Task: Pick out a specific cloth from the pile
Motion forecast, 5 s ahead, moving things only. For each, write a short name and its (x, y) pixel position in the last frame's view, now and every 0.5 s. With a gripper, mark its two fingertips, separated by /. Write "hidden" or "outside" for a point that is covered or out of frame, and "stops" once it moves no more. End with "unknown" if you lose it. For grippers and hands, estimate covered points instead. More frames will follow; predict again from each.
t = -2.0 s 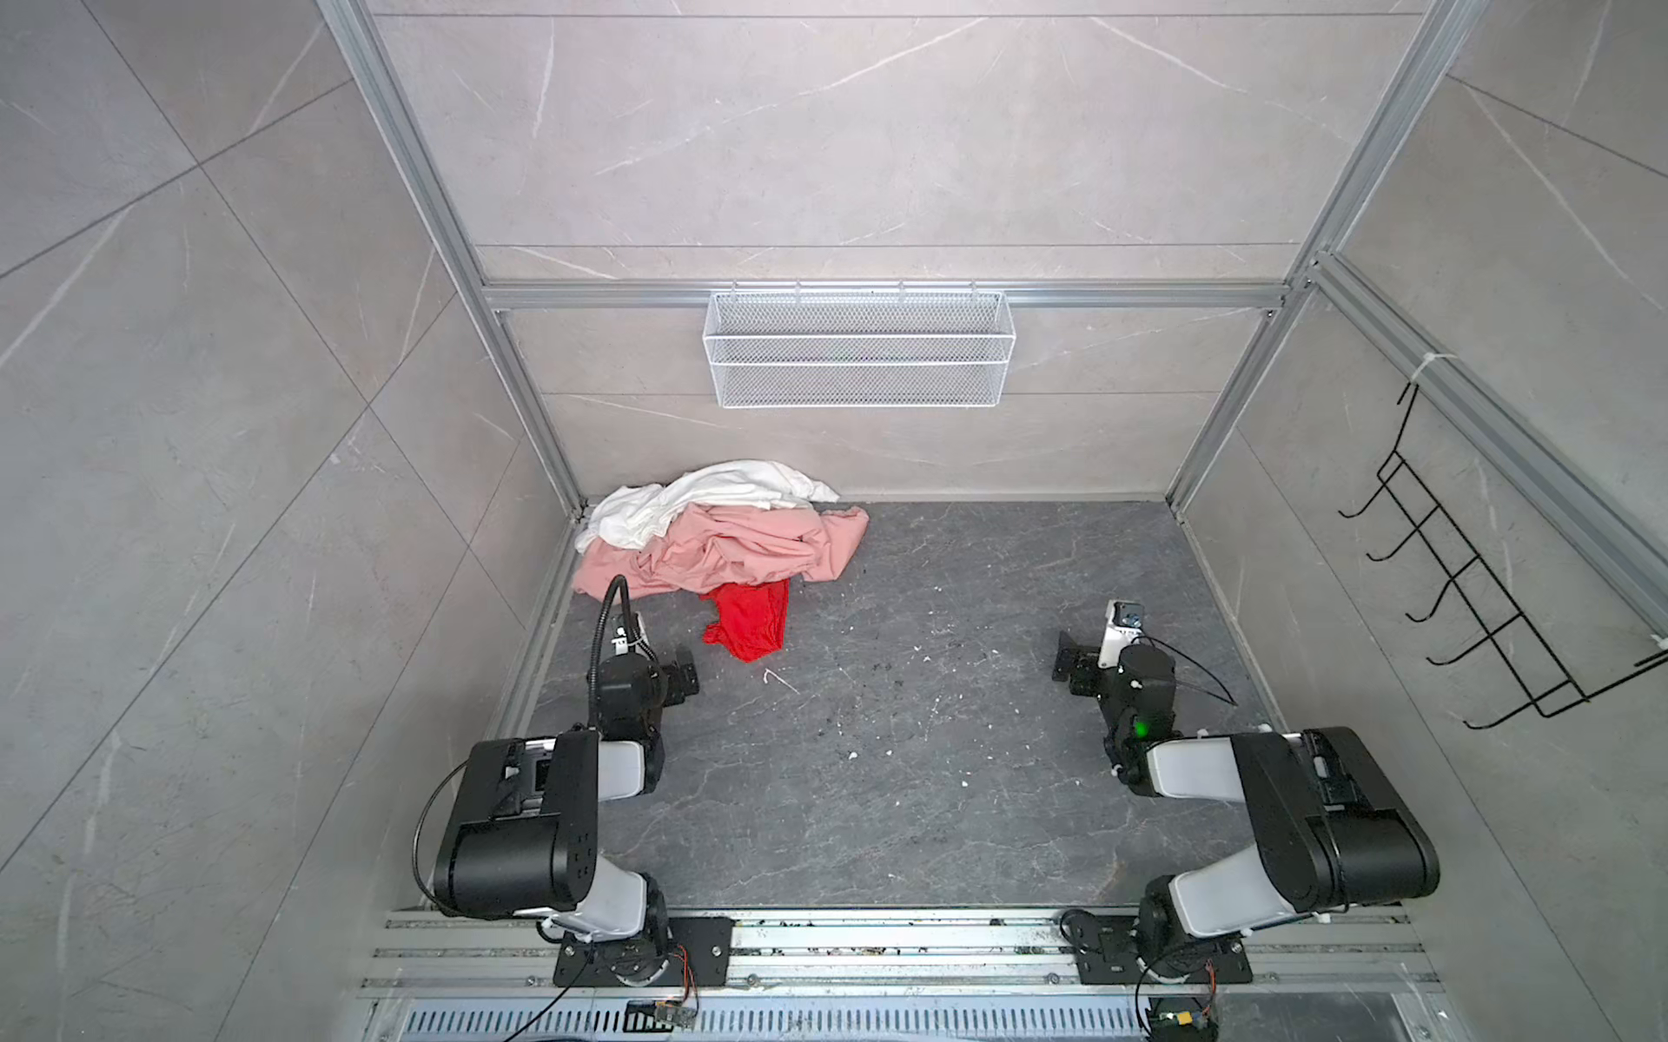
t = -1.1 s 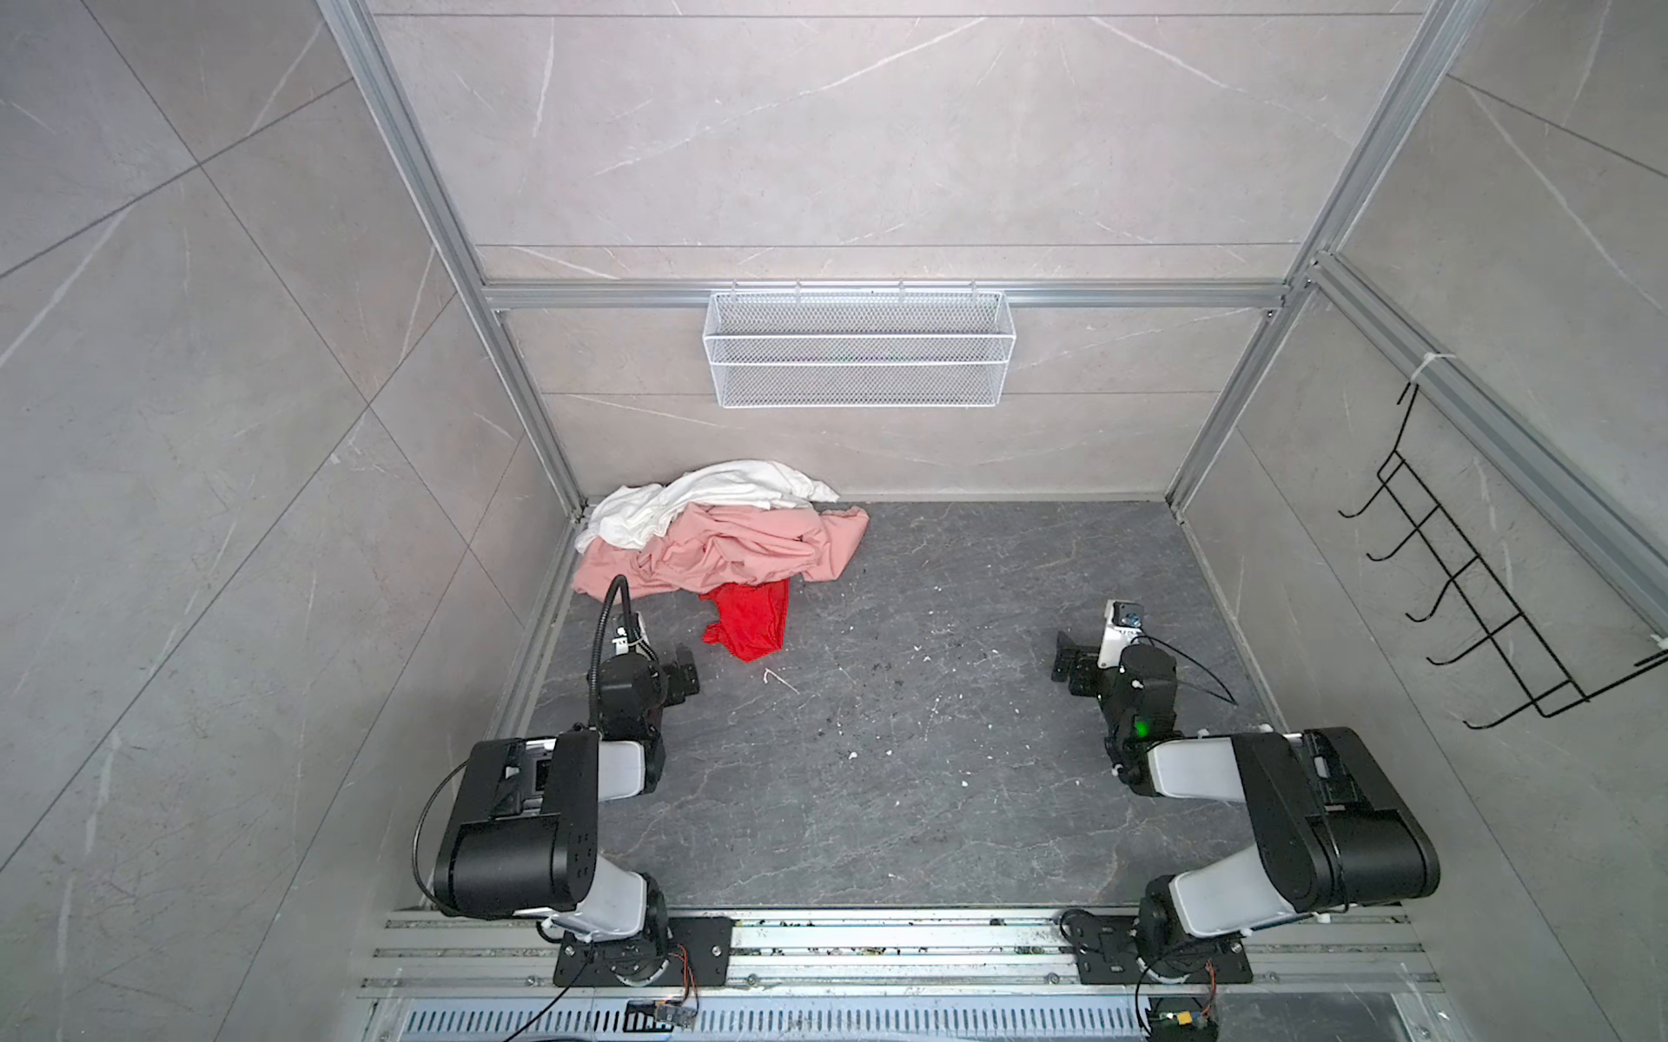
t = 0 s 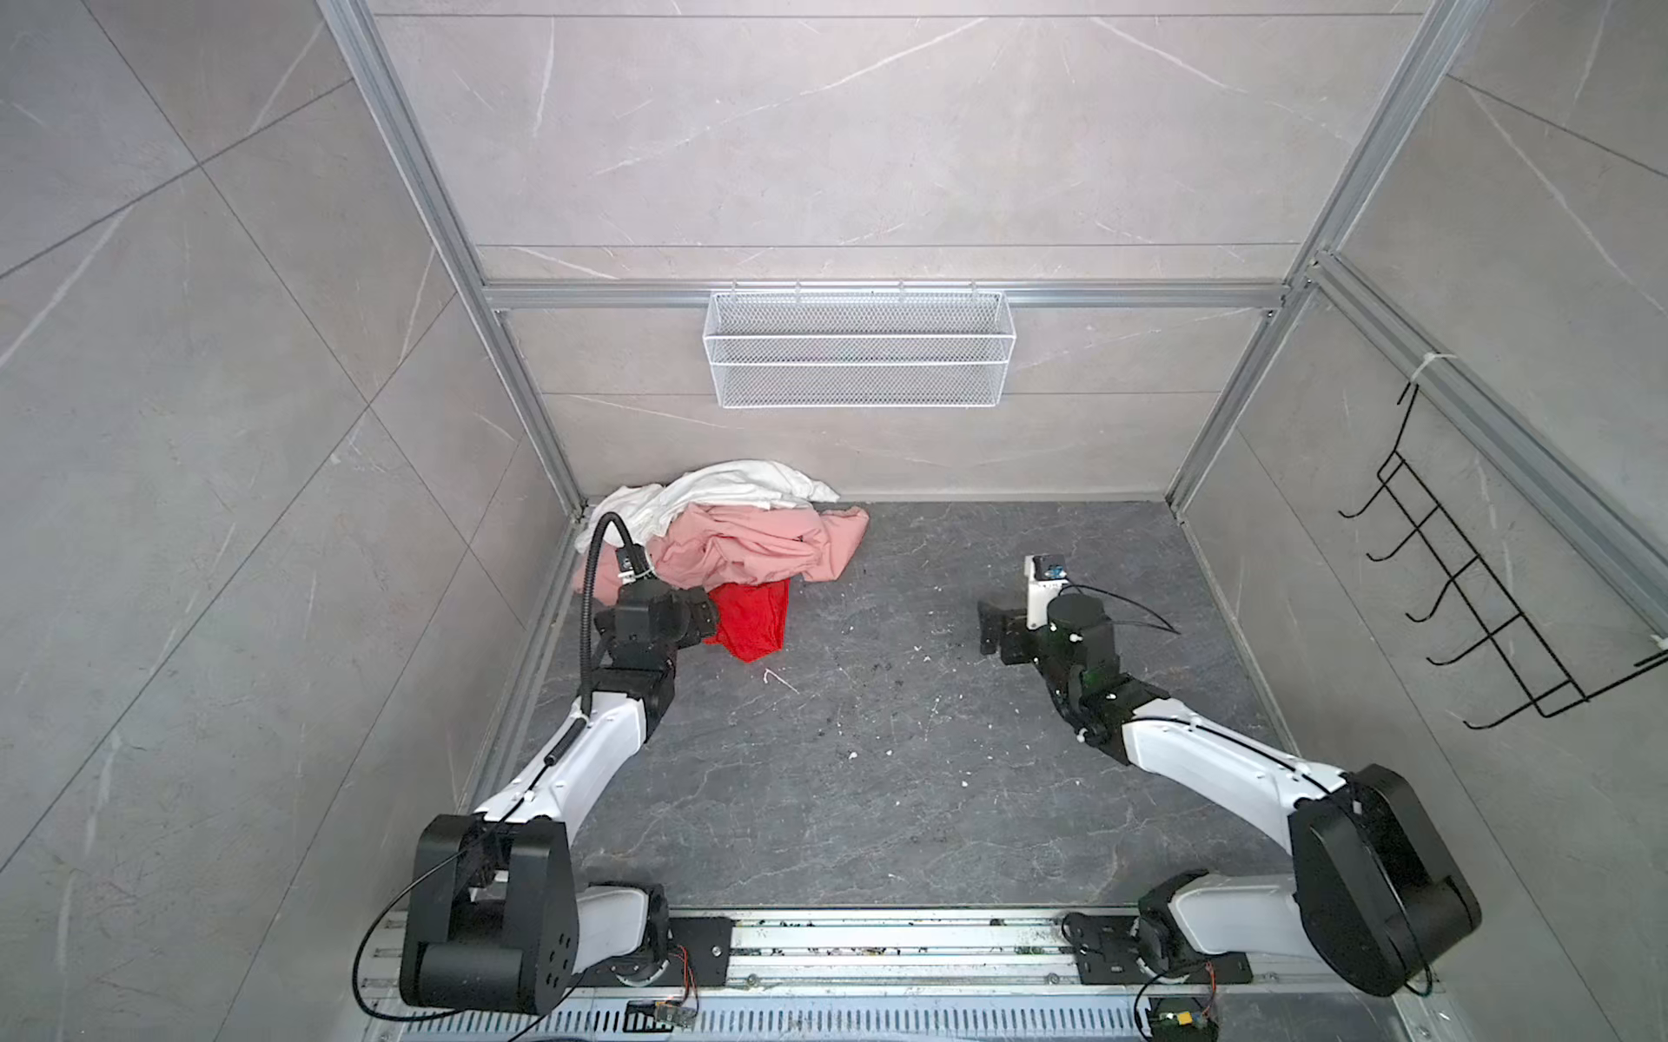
red cloth: (748, 615) (748, 615) (748, 615) (748, 615) (748, 615) (748, 615) (747, 613) (743, 603) (742, 594) (738, 579) (729, 567)
robot's left gripper: (629, 610)/(693, 590) (685, 632)/(733, 609) (693, 639)/(723, 612) (708, 639)/(726, 617) (717, 631)/(721, 626) (718, 630)/(719, 628) (713, 614)/(714, 613) (710, 591)/(711, 590) (705, 573)/(706, 571) (701, 555)/(702, 554) (693, 531)/(694, 529)
robot's right gripper: (981, 605)/(1043, 599) (878, 639)/(931, 614) (803, 693)/(841, 647) (762, 713)/(796, 662) (760, 708)/(796, 657) (761, 709)/(797, 659) (761, 709)/(797, 659) (761, 702)/(799, 653) (756, 692)/(796, 644) stops

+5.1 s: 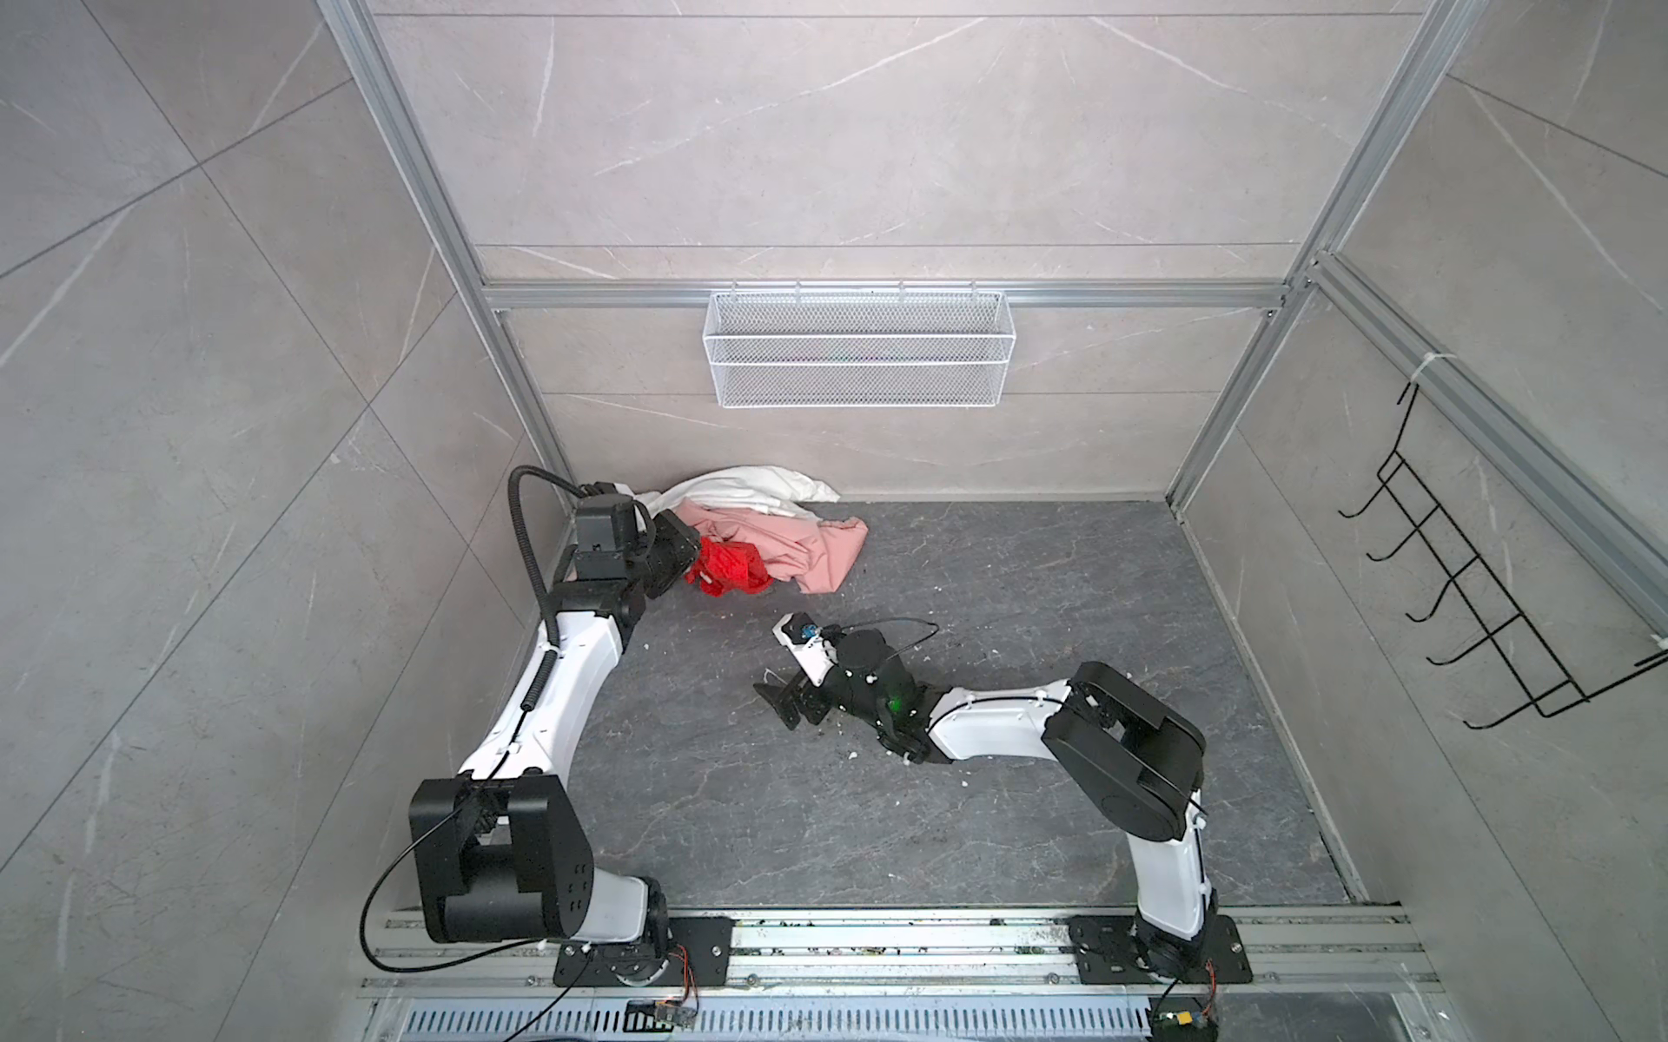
red cloth: (727, 565) (724, 560) (722, 557) (725, 558) (725, 561) (723, 564) (716, 573) (711, 591) stops
robot's left gripper: (693, 530)/(693, 529) (691, 517)/(692, 516) (686, 509)/(687, 508) (680, 496)/(681, 495) (675, 486)/(676, 485) (665, 464)/(666, 463) (658, 451)/(660, 450) (654, 442)/(655, 441) (655, 439)/(656, 438) (661, 451)/(663, 450) (663, 455)/(664, 454)
robot's right gripper: (756, 686)/(797, 639) (759, 686)/(800, 638) (762, 685)/(804, 637) (766, 684)/(809, 636) (768, 683)/(812, 636) (768, 682)/(811, 635) (768, 682)/(811, 635) (767, 679)/(811, 631) (765, 666)/(810, 617) (738, 640)/(784, 588) (712, 625)/(759, 573)

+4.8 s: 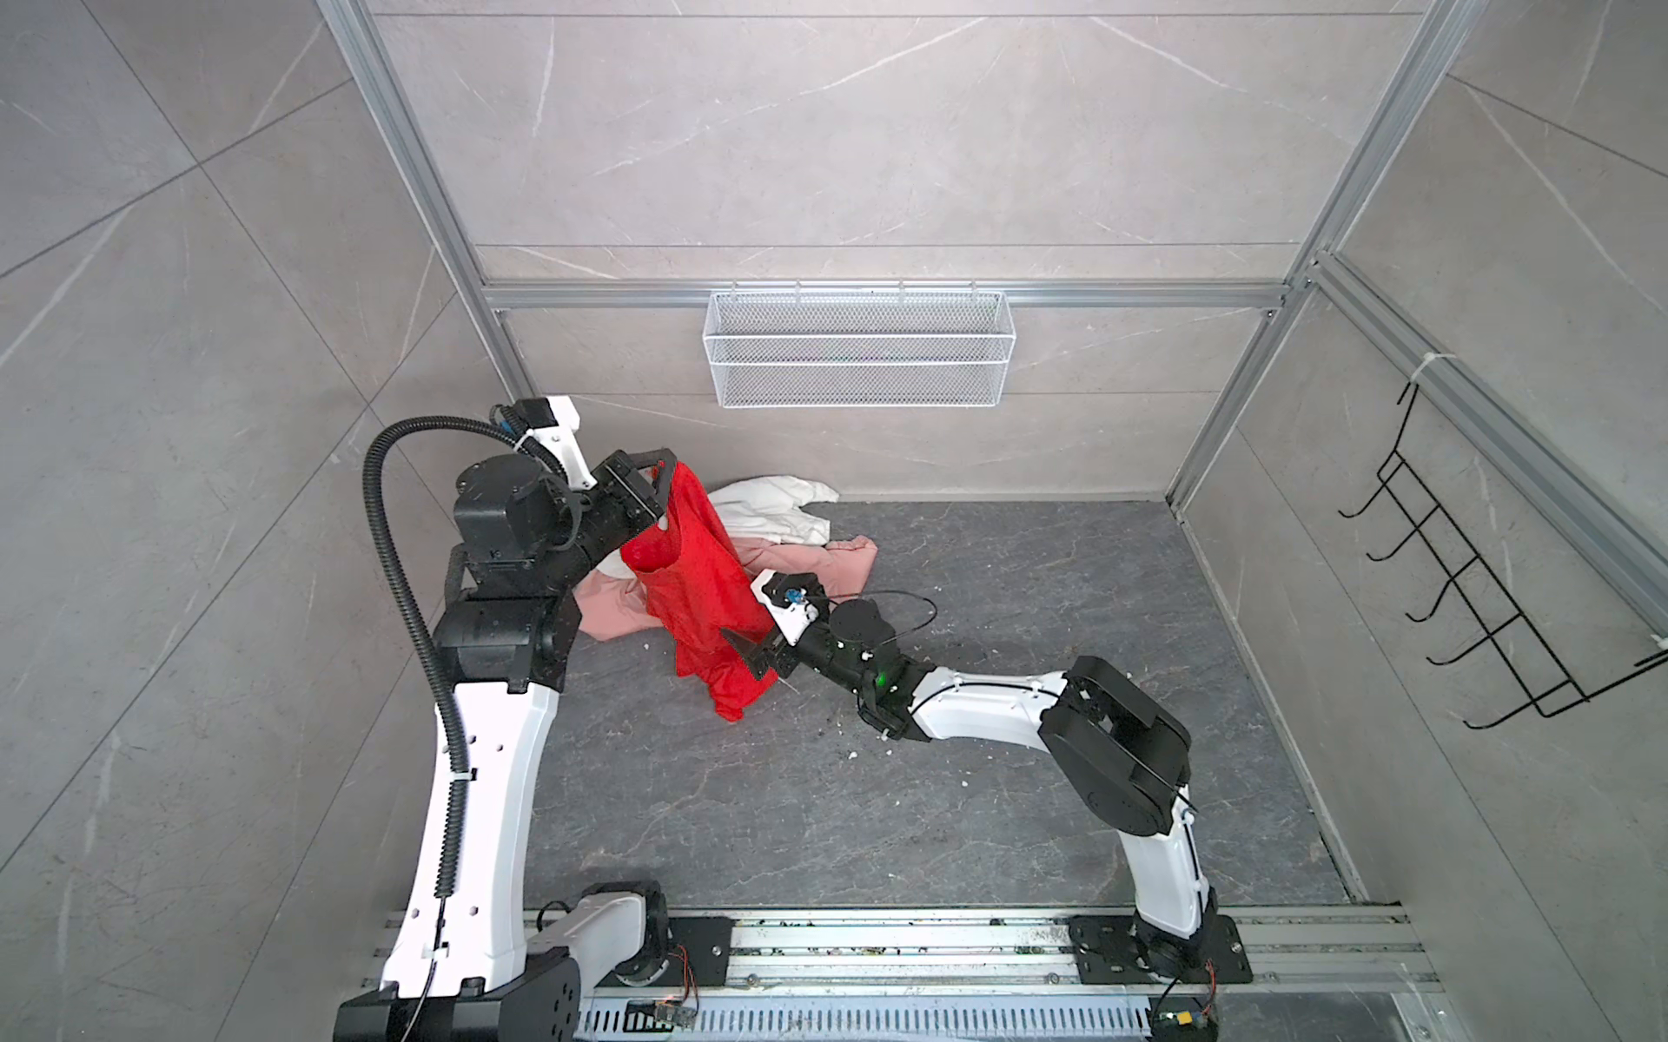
red cloth: (704, 594) (704, 594) (701, 593) (701, 589) (700, 585) (693, 576) (685, 557) (680, 542) (680, 539) (730, 578) (749, 584)
pink cloth: (727, 584) (727, 584) (726, 584) (723, 589) (722, 597) (722, 607) stops
robot's left gripper: (663, 455)/(664, 454) (663, 455)/(663, 454) (661, 455)/(663, 454) (659, 458)/(660, 457) (648, 449)/(649, 448) (642, 427)/(643, 426) (632, 401)/(633, 400) (617, 367)/(618, 367) (614, 363)/(615, 362) (657, 400)/(658, 400) (681, 392)/(683, 392)
robot's right gripper: (721, 630)/(767, 578) (706, 613)/(740, 576) (719, 596)/(724, 590) (721, 596)/(723, 594) (716, 588)/(718, 586) (709, 566)/(711, 564) (697, 541)/(700, 539) (688, 518)/(691, 515) (692, 522)/(695, 520) (713, 513)/(715, 510) (735, 512)/(737, 509)

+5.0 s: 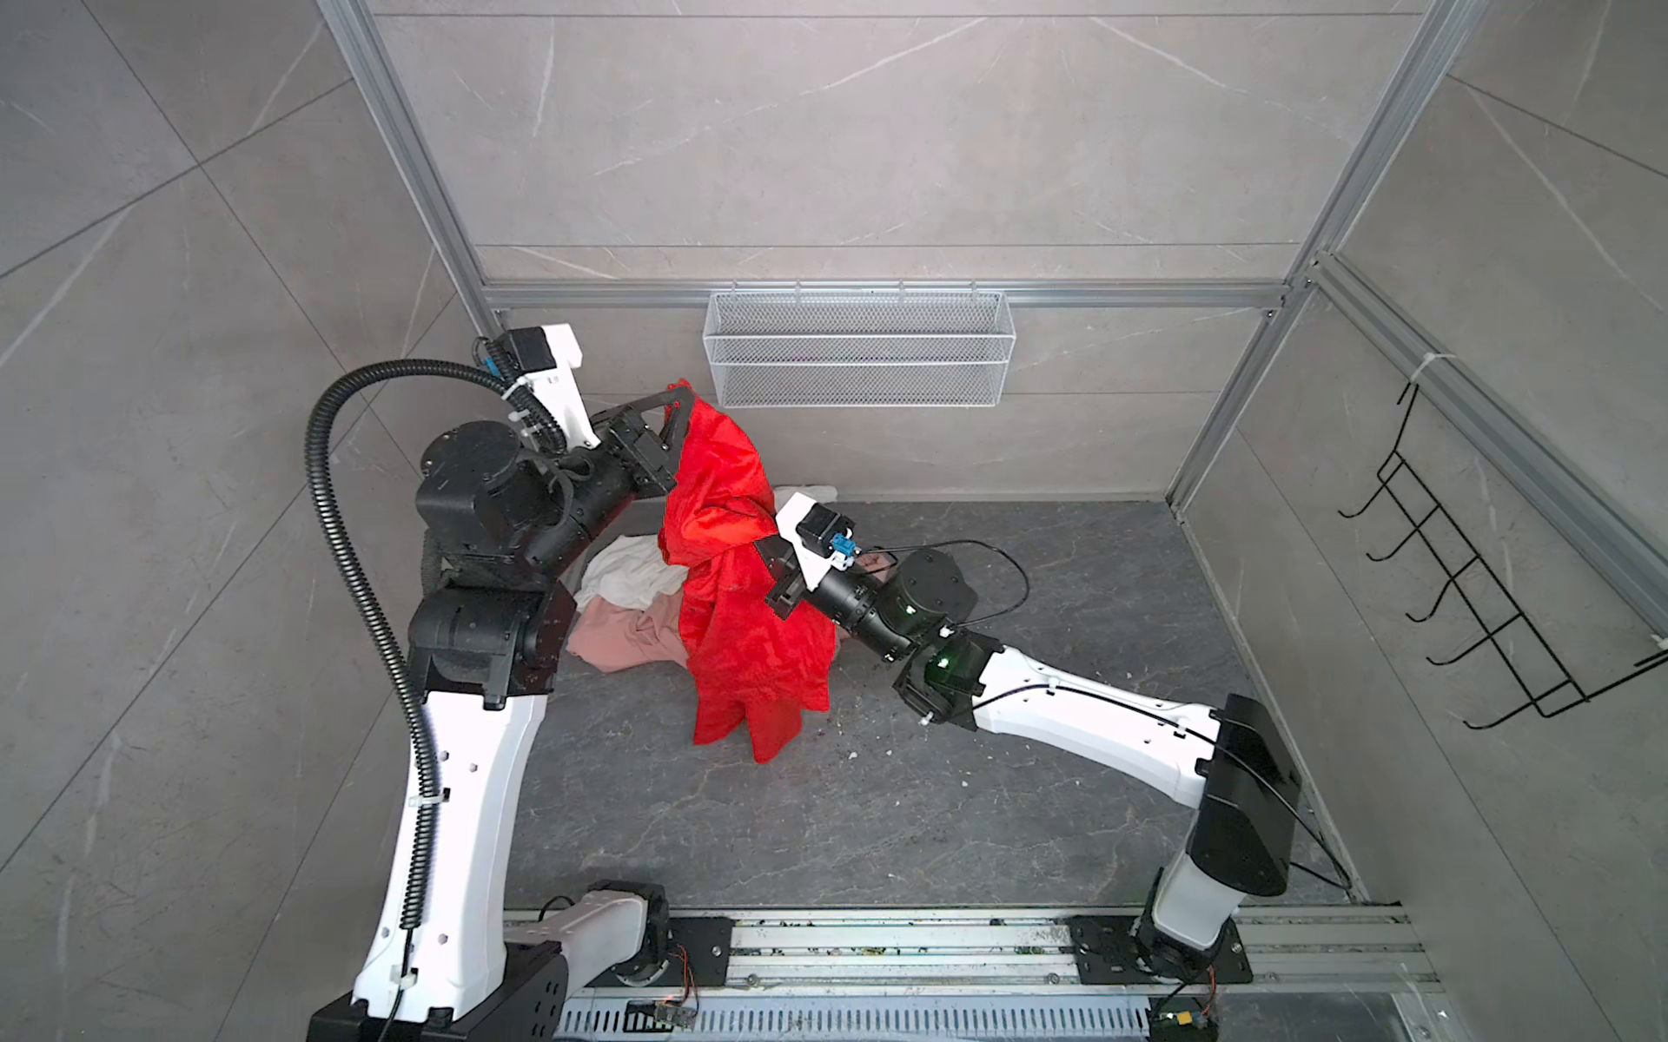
red cloth: (745, 584) (804, 593) (863, 612) (910, 617) (954, 625) (1003, 646) (978, 678) (951, 690) (940, 700) (975, 721) (1003, 740)
robot's left gripper: (678, 392)/(680, 391) (745, 407)/(747, 406) (795, 424)/(796, 424) (836, 436)/(837, 436) (863, 441)/(865, 441) (883, 473)/(885, 474) (879, 519)/(881, 519) (872, 545)/(874, 545) (882, 562)/(883, 561) (968, 596)/(969, 596) (969, 626)/(971, 626)
robot's right gripper: (732, 511)/(735, 508) (786, 514)/(789, 511) (858, 532)/(860, 529) (915, 547)/(918, 543) (966, 543)/(969, 540) (1003, 557)/(1006, 554) (978, 590)/(980, 586) (948, 604)/(950, 601) (966, 631)/(968, 628) (1006, 641)/(1009, 639) (1013, 662)/(1015, 660)

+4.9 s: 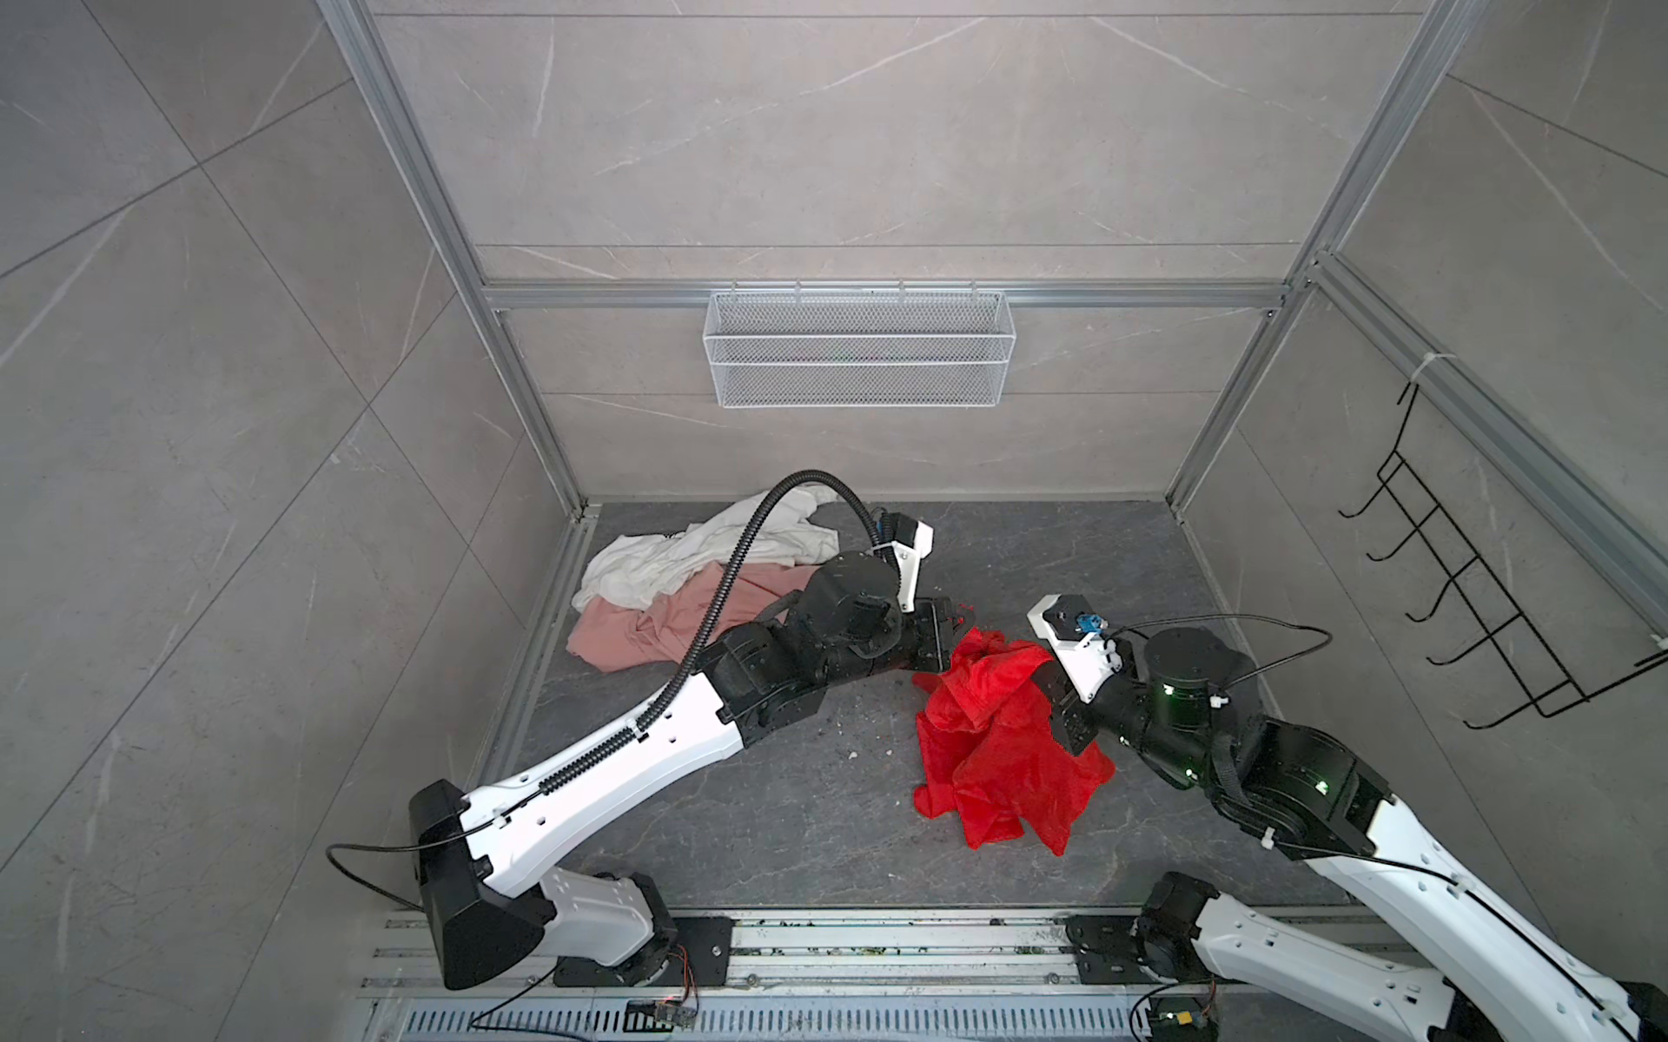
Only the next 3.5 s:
red cloth: (1006, 737) (992, 749) (975, 754) (963, 761) (954, 766) stops
robot's left gripper: (980, 613)/(982, 613) (909, 674)/(910, 674) (868, 721)/(869, 720) (847, 766)/(848, 766) (849, 784)/(850, 784) (825, 780)/(859, 778) (685, 718)/(755, 700) (630, 689)/(699, 679)
robot's right gripper: (1016, 657)/(1019, 655) (989, 668)/(991, 666) (953, 679)/(955, 676) (922, 689)/(934, 679) (923, 705)/(943, 693) (925, 706)/(962, 686) (1022, 645)/(1090, 634) (1073, 659)/(1141, 666)

